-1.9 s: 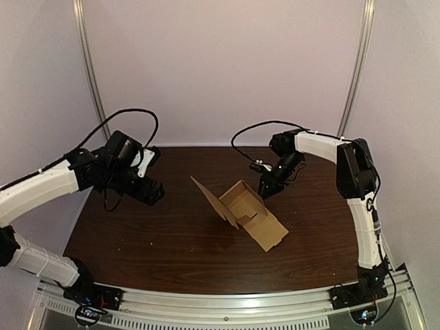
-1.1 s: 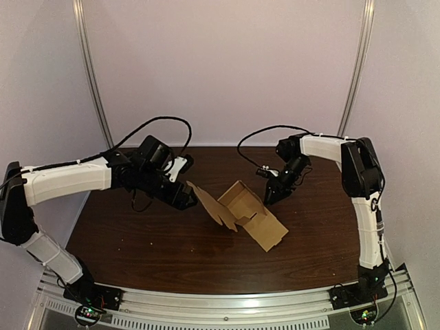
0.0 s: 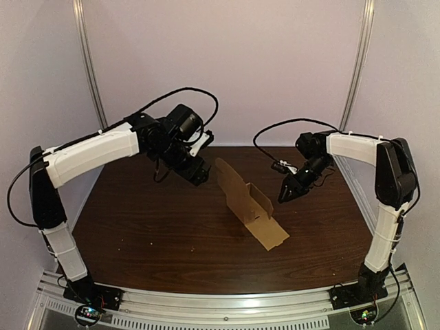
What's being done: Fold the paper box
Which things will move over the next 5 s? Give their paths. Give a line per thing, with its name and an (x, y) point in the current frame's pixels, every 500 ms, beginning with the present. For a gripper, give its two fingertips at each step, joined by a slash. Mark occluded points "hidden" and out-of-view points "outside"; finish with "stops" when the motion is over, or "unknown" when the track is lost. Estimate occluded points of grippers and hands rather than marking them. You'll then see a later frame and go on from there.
brown cardboard box: (251, 208) (252, 207) (252, 205) (240, 216) (232, 231) (232, 230) (232, 231) (230, 232) (229, 234) stops
left gripper: (202, 183)/(208, 177) (182, 177)/(188, 171) (166, 169)/(173, 162) (149, 169)/(156, 159) (157, 192)/(163, 183) (195, 199)/(201, 193) (216, 200)/(221, 195) (218, 204)/(223, 199) (221, 208)/(226, 203) (222, 210)/(227, 205) (222, 211)/(227, 207)
right gripper: (278, 201)/(281, 203) (264, 198)/(267, 200) (257, 192)/(261, 194) (243, 198)/(249, 199) (249, 195)/(256, 197) (273, 183)/(278, 185) (279, 188)/(283, 191) (272, 196)/(275, 198) (265, 204)/(268, 206) (255, 213)/(259, 215) (250, 216)/(254, 218)

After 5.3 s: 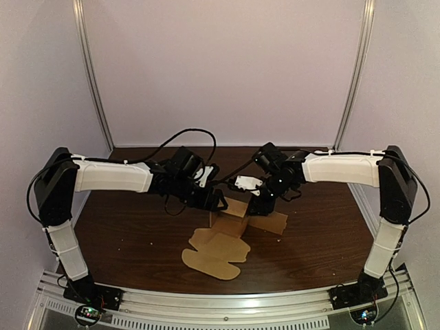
brown cardboard box: (230, 236) (226, 236) (222, 234) (219, 235) (219, 236) (219, 236) (222, 248) (209, 242) (210, 246) stops
left gripper: (222, 211)/(227, 207) (217, 212)/(222, 208) (217, 211)/(223, 207) (220, 213)/(225, 209) (215, 203)/(220, 199) (200, 210)/(205, 205) (188, 210)/(194, 204) (189, 211)/(195, 206) (194, 218)/(199, 214) (196, 222)/(201, 217) (197, 222)/(203, 218)
right gripper: (250, 214)/(254, 217) (278, 199)/(281, 202) (273, 224)/(276, 226) (262, 235)/(265, 237) (273, 222)/(275, 225) (260, 241)/(263, 243) (252, 219)/(256, 221) (238, 208)/(242, 210) (241, 209)/(244, 211) (253, 212)/(256, 214) (257, 219)/(260, 221)

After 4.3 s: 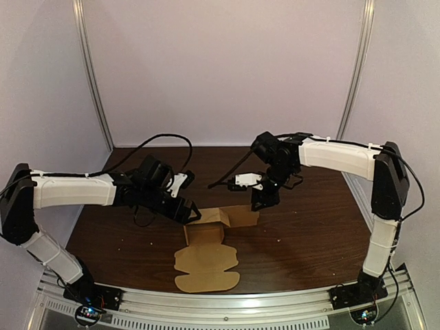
left gripper: (195, 221)/(201, 217) (197, 222)/(202, 218) (198, 223)/(204, 219) (200, 223)/(206, 219) (195, 223)/(200, 219) (190, 223)/(195, 219) (193, 220)/(198, 216) (198, 228)/(202, 223) (203, 235)/(207, 230) (207, 236)/(210, 231) (201, 219)/(206, 214)
right gripper: (252, 210)/(255, 211) (255, 217)/(259, 218) (259, 224)/(263, 226) (263, 231)/(267, 233) (264, 235)/(268, 238) (266, 240)/(270, 242) (267, 243)/(271, 245) (268, 242)/(271, 244) (268, 241)/(272, 242) (268, 240)/(271, 242) (273, 231)/(276, 233)

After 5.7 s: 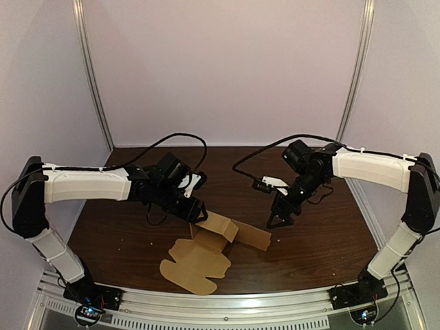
brown cardboard box: (210, 248) (209, 248) (211, 243) (214, 237) (212, 237) (211, 237) (211, 237) (217, 235) (224, 229) (230, 228) (257, 231)
left gripper: (201, 223)/(207, 218) (200, 223)/(205, 218) (197, 220)/(203, 215) (196, 216)/(201, 210) (196, 214)/(201, 207) (196, 214)/(202, 208) (197, 214)/(203, 208) (200, 214)/(205, 208) (201, 214)/(207, 208) (192, 194)/(195, 190) (182, 190)/(185, 186)
right gripper: (267, 227)/(269, 229) (259, 235)/(262, 236) (250, 214)/(253, 216) (243, 207)/(246, 209) (223, 213)/(226, 216) (227, 218)/(230, 220) (223, 226)/(226, 228) (220, 220)/(223, 223) (221, 209)/(225, 212) (218, 208)/(222, 211) (240, 214)/(244, 217)

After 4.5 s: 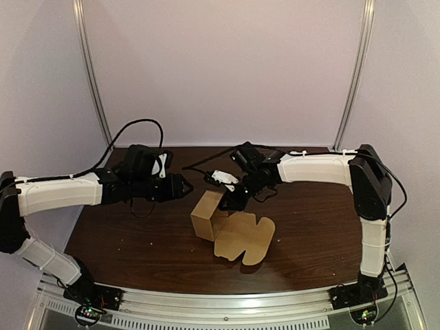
brown cardboard box: (230, 228) (260, 231) (264, 235) (261, 240) (254, 240) (248, 239) (248, 239) (246, 229) (246, 227) stops
left gripper: (190, 192)/(193, 188) (181, 190)/(184, 186) (182, 192)/(184, 189) (185, 197)/(187, 194) (185, 202)/(188, 199) (183, 210)/(186, 207) (186, 214)/(189, 211) (188, 220)/(190, 216) stops
right gripper: (218, 208)/(222, 211) (242, 214)/(246, 217) (252, 226)/(256, 228) (257, 239)/(261, 241) (247, 241)/(252, 242) (240, 240)/(244, 241) (236, 235)/(240, 237) (237, 227)/(245, 230) (238, 227)/(243, 229) (235, 227)/(240, 228) (236, 225)/(241, 226)

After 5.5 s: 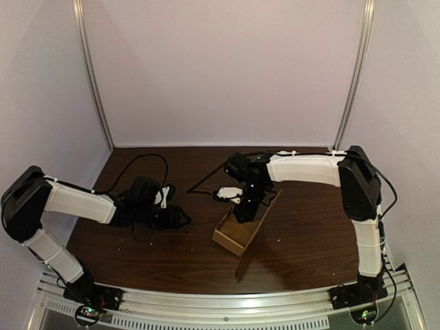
brown cardboard box: (243, 228) (256, 226) (263, 219) (265, 214) (266, 212) (267, 213) (268, 214) (269, 209) stops
left gripper: (188, 223)/(191, 220) (188, 223)/(191, 220) (189, 224)/(192, 221) (188, 225)/(191, 222) (188, 225)/(191, 223) (188, 225)/(191, 222) (188, 225)/(191, 222) (189, 226)/(192, 223) (196, 208)/(198, 204) (190, 194)/(193, 189) (178, 185)/(182, 178)
right gripper: (238, 221)/(243, 223) (247, 224)/(255, 225) (253, 221)/(260, 222) (254, 211)/(261, 212) (255, 208)/(262, 209) (257, 212)/(264, 213) (259, 216)/(266, 217) (258, 209)/(266, 209) (272, 165)/(279, 168) (287, 151)/(293, 155) (299, 154)/(305, 158)

